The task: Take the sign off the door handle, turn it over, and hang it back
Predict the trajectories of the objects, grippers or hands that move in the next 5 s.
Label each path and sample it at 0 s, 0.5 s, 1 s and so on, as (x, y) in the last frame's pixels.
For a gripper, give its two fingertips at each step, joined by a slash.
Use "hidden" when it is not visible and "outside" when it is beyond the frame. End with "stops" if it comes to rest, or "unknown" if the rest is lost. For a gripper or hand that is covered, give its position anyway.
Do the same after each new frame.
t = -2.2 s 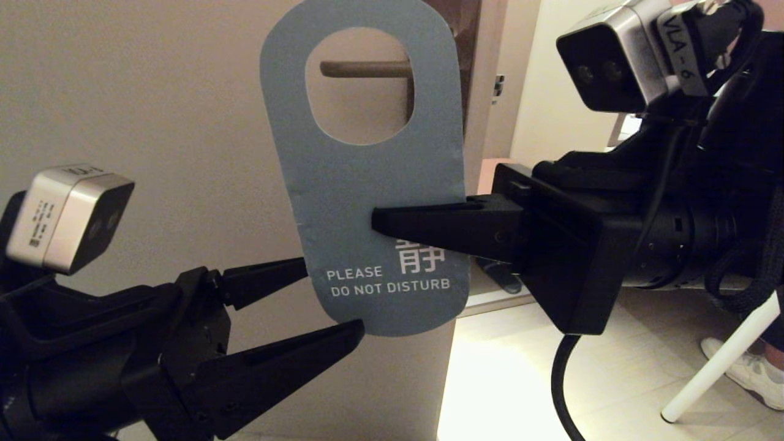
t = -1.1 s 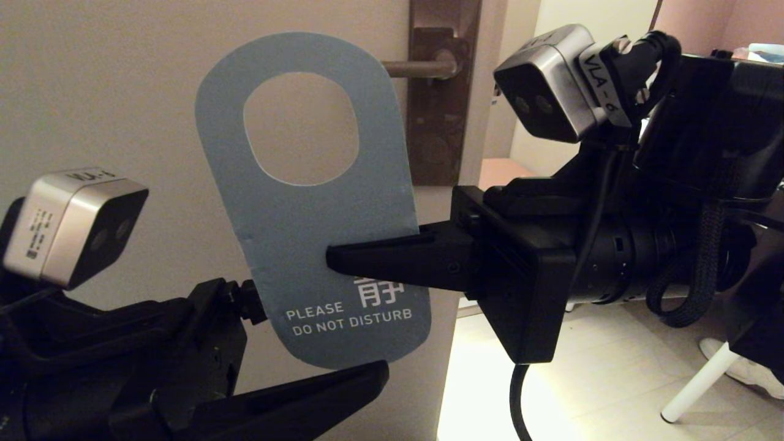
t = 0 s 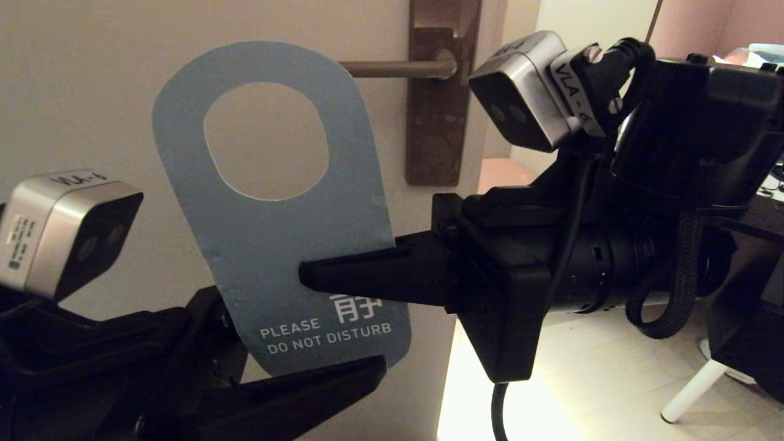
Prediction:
blue do-not-disturb sign: (282, 217) (281, 223) (281, 225) (277, 224) (274, 223) (274, 223) (274, 224) (257, 230) (242, 234) (241, 253) (240, 271)
robot's left gripper: (357, 300)/(384, 365) (366, 325)/(368, 328) (366, 325)/(368, 328) (365, 325)/(367, 328) (365, 324)/(366, 327) (362, 321)/(363, 324) (363, 321)/(364, 324) (351, 334)/(352, 337) (342, 336)/(343, 339) (340, 351)/(341, 355) (339, 365)/(340, 369)
robot's right gripper: (292, 266)/(293, 263) (294, 267)/(295, 265) (294, 267)/(295, 264) (291, 274)/(302, 252) (276, 295)/(313, 227) (343, 273)/(373, 208) (432, 304)/(434, 224) (469, 239)/(469, 237) (597, 250)/(598, 250) (691, 327)/(692, 327) (747, 425)/(748, 425)

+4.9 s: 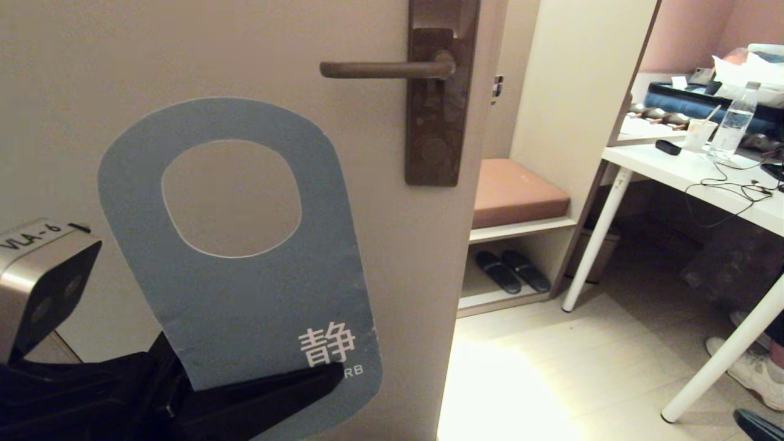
blue do-not-disturb sign: (241, 272) (234, 266) (217, 236) (193, 214) (180, 196) (181, 174) (218, 151) (243, 129) (261, 114) (274, 114) (289, 111)
robot's left gripper: (339, 365)/(340, 369) (335, 362)/(335, 366) (312, 320)/(313, 323) (278, 283)/(280, 285) (256, 256)/(257, 258) (237, 226)/(239, 227) (249, 197)/(252, 198) (266, 177)/(268, 178) (279, 160)/(281, 160) (287, 162)/(289, 163) (299, 164)/(301, 164)
robot's right gripper: (740, 410)/(741, 410) outside outside outside stops

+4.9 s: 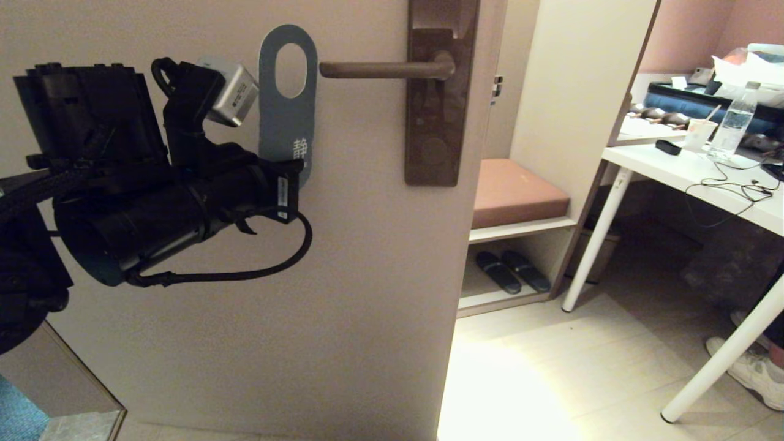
blue do-not-disturb sign: (288, 111) (292, 110) (301, 104) (307, 105) (317, 105) (330, 101) (348, 104) (365, 113) (388, 115) (401, 121) (404, 126)
robot's left gripper: (297, 163)/(299, 164) (301, 160)/(303, 160) (311, 156)/(313, 157) (319, 159)/(321, 160) (325, 168)/(327, 168) (336, 150)/(339, 150) (351, 156)/(354, 157) (368, 165)/(371, 166) (388, 166)/(391, 166) (401, 172)/(404, 173) (408, 179)/(411, 179)

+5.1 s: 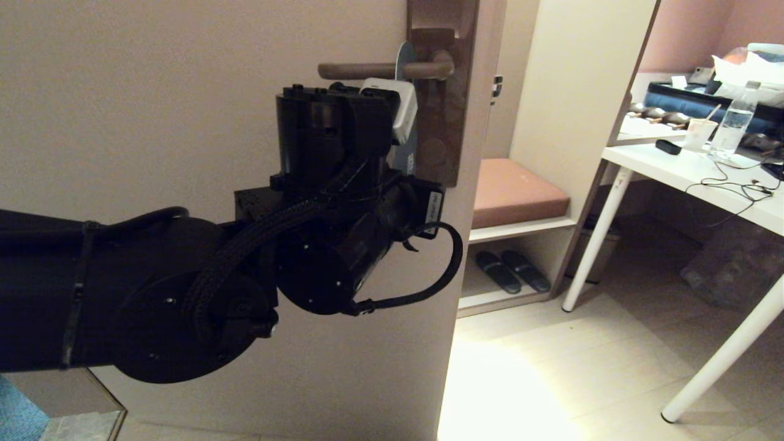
robot's left gripper: (409, 179)/(411, 180) (401, 180)/(420, 184) (382, 176)/(440, 187) (365, 169)/(440, 182) (323, 184)/(407, 201) (308, 183)/(355, 192) (290, 182)/(291, 182) (238, 202)/(240, 202) (237, 193)/(239, 193) (210, 260)/(212, 261) (135, 345)/(137, 345)

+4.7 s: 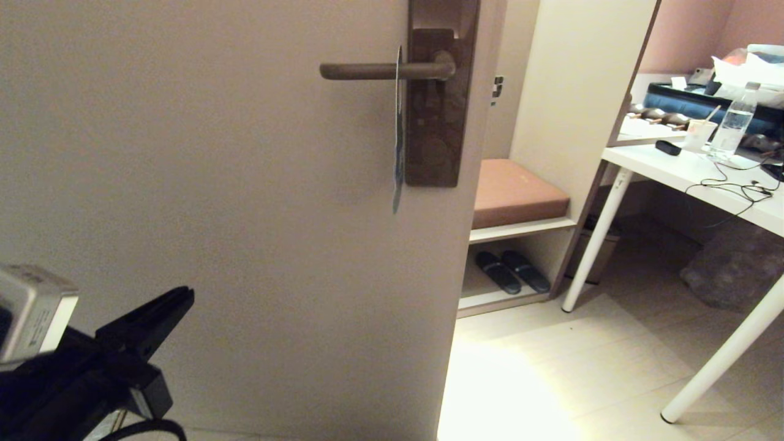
robot's left gripper: (186, 293)/(188, 293) (115, 359)/(117, 360) (75, 422)/(77, 423) outside outside outside stops

